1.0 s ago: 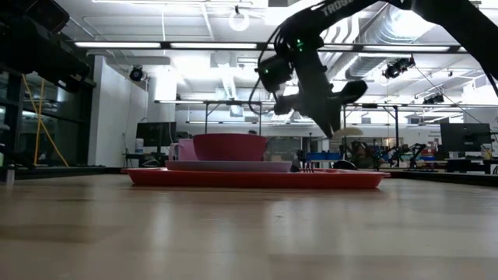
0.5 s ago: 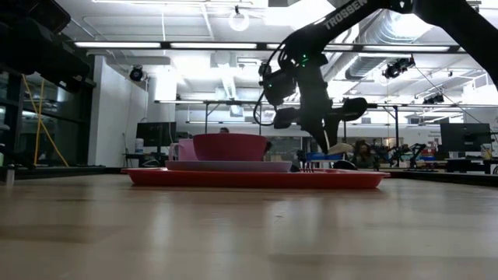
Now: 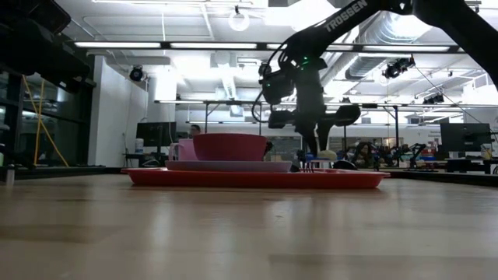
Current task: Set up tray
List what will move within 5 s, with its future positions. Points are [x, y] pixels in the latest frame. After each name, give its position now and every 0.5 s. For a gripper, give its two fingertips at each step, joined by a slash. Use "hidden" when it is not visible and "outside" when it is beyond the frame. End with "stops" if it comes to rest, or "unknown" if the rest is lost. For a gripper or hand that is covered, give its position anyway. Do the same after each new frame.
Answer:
cream spoon: [324, 156] [328, 156] [328, 156] [340, 170] [338, 170] [336, 171] stops
robot's left gripper: [90, 73]/[82, 67] [90, 73]/[82, 67] [90, 73]/[83, 67] [90, 73]/[83, 68] [94, 74]/[87, 69] [94, 74]/[87, 69] [94, 74]/[87, 69] [94, 74]/[87, 69] [94, 74]/[87, 69] [94, 74]/[87, 69] [99, 48]/[92, 40]
robot's right gripper: [322, 157]/[325, 157] [325, 157]/[328, 157] [326, 158]/[329, 157] [335, 170]/[339, 170] [335, 174]/[338, 174] [329, 175]/[333, 175] [328, 175]/[335, 174] [327, 168]/[335, 168] [324, 116]/[331, 117] [331, 63]/[338, 66] [354, 32]/[358, 36]

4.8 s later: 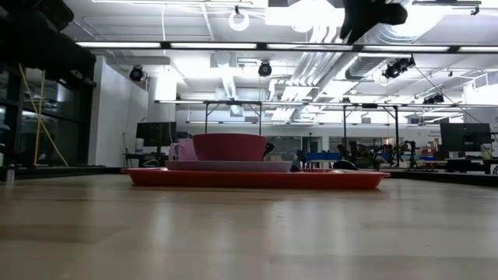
robot's left gripper: [94, 65]/[87, 58] [94, 33]/[86, 24] [89, 22]/[78, 13] [82, 17]/[70, 9] [84, 20]/[73, 13] [105, 54]/[97, 48] [110, 67]/[103, 62] stops
robot's right gripper: [340, 41]/[345, 45] [369, 19]/[372, 26] [387, 29]/[386, 38] [401, 28]/[396, 38] [411, 42]/[405, 52] [411, 47]/[404, 56] [408, 66]/[403, 73] stops

